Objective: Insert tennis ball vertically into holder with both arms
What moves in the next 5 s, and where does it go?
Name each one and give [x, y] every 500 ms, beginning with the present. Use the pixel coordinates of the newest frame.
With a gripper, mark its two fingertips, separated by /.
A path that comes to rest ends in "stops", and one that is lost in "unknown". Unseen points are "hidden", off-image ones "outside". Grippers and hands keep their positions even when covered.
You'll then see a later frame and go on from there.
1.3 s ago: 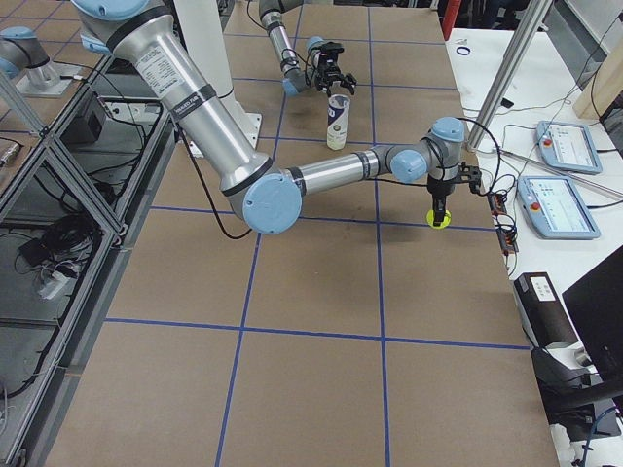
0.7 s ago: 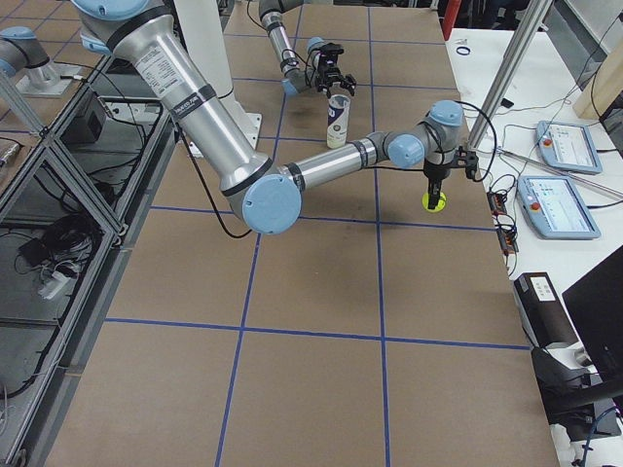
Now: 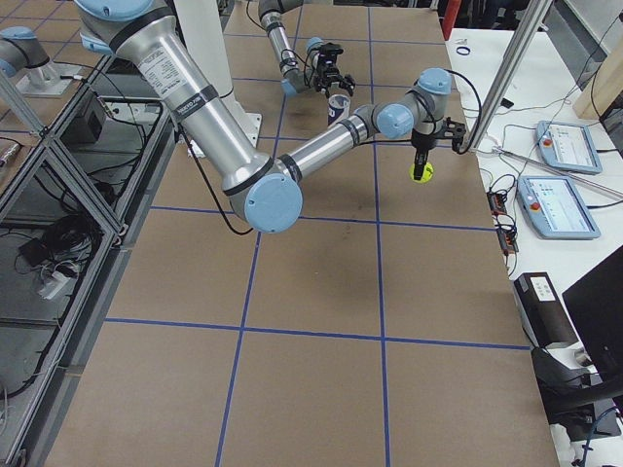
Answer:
yellow tennis ball: [422, 172] [403, 150] [385, 128] [370, 113] [359, 105] [347, 97] [341, 92] hidden hidden hidden hidden
robot's right gripper: [418, 162]/[415, 176] [404, 143]/[400, 157] [383, 118]/[377, 132] [363, 96]/[356, 109] [350, 87]/[342, 100] [343, 87]/[336, 99] [341, 88]/[334, 100] [342, 86]/[332, 102] [342, 83]/[332, 101] [345, 83]/[334, 101] [356, 96]/[346, 114]

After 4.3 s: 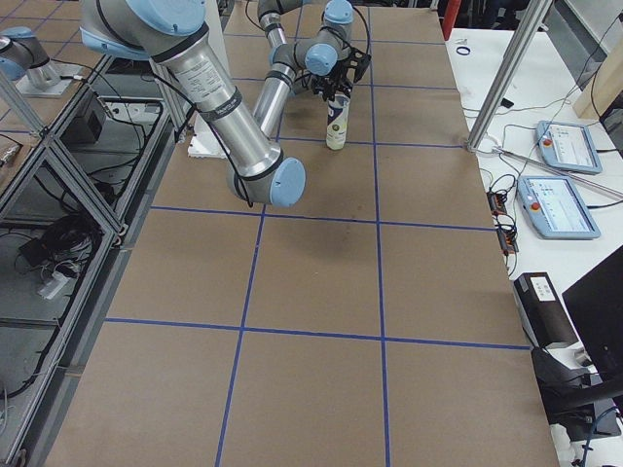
robot's left gripper: [349, 98]/[327, 100] [349, 94]/[327, 96] [355, 77]/[334, 79] [390, 56]/[376, 61] [396, 46]/[389, 54] [398, 37]/[395, 46] [390, 15]/[388, 21] [376, 12]/[374, 18] [366, 9]/[365, 15] [360, 3]/[360, 9] outside/[354, 4]
robot's right gripper: [343, 82]/[332, 101] [352, 90]/[341, 109] [365, 108]/[356, 127] [386, 138]/[381, 159] [413, 188]/[414, 210] [419, 222]/[423, 246] [421, 248]/[426, 275] [414, 268]/[420, 298] [399, 277]/[405, 308] [388, 284]/[392, 316] [385, 285]/[389, 318]

